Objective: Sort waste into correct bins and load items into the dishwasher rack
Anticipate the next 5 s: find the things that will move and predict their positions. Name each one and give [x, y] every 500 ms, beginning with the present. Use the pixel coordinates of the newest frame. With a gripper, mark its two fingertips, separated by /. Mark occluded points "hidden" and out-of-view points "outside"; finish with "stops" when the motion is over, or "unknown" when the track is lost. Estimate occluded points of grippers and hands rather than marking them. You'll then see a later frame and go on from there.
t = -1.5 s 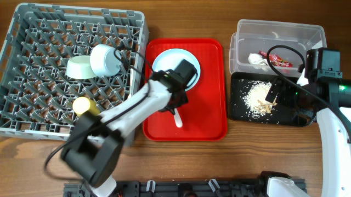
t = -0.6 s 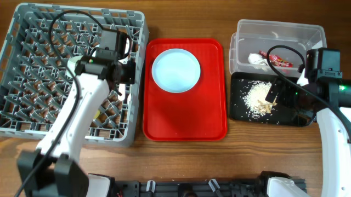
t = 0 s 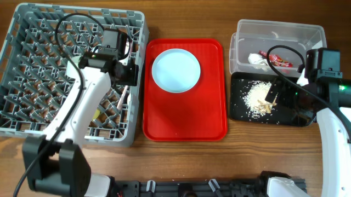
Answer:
light blue plate: [176, 71] [176, 71] [176, 71] [176, 71] [174, 73] [174, 72] [170, 57] [148, 46] [134, 51] [133, 55] [133, 55]
robot's left gripper: [115, 74]/[134, 77] [167, 65]/[186, 73] [182, 80]/[197, 88] [186, 88]/[195, 94] [189, 88]/[190, 88] [197, 88]/[197, 89] [191, 65]/[191, 65] [153, 44]/[153, 44] [137, 46]/[139, 46] [122, 50]/[140, 46] [87, 90]/[113, 77]
robot's right gripper: [270, 95]/[300, 108] [270, 95]/[300, 108] [270, 95]/[300, 108] [270, 95]/[300, 108] [270, 95]/[300, 108] [270, 95]/[300, 108] [270, 95]/[300, 108] [270, 95]/[300, 108] [270, 95]/[300, 109] [270, 95]/[300, 108] [246, 75]/[273, 78]

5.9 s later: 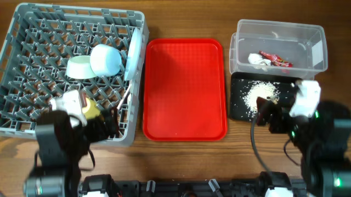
robot's left gripper: [86, 115]/[115, 109] [87, 120]/[116, 115] [87, 120]/[116, 115] [87, 120]/[116, 115] [87, 120]/[116, 115] [87, 120]/[116, 115] [87, 120]/[116, 115] [87, 120]/[116, 115] [87, 120]/[116, 115] [91, 118]/[119, 115] [96, 100]/[125, 104]
robot's right gripper: [258, 99]/[290, 100] [262, 102]/[294, 104] [262, 103]/[294, 104] [267, 107]/[303, 106] [251, 100]/[285, 91] [254, 97]/[286, 93] [247, 102]/[276, 98] stops

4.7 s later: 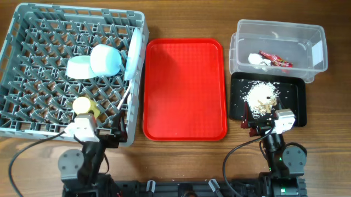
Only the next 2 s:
robot's left gripper: [94, 111]/[121, 111] [99, 101]/[127, 105] stops

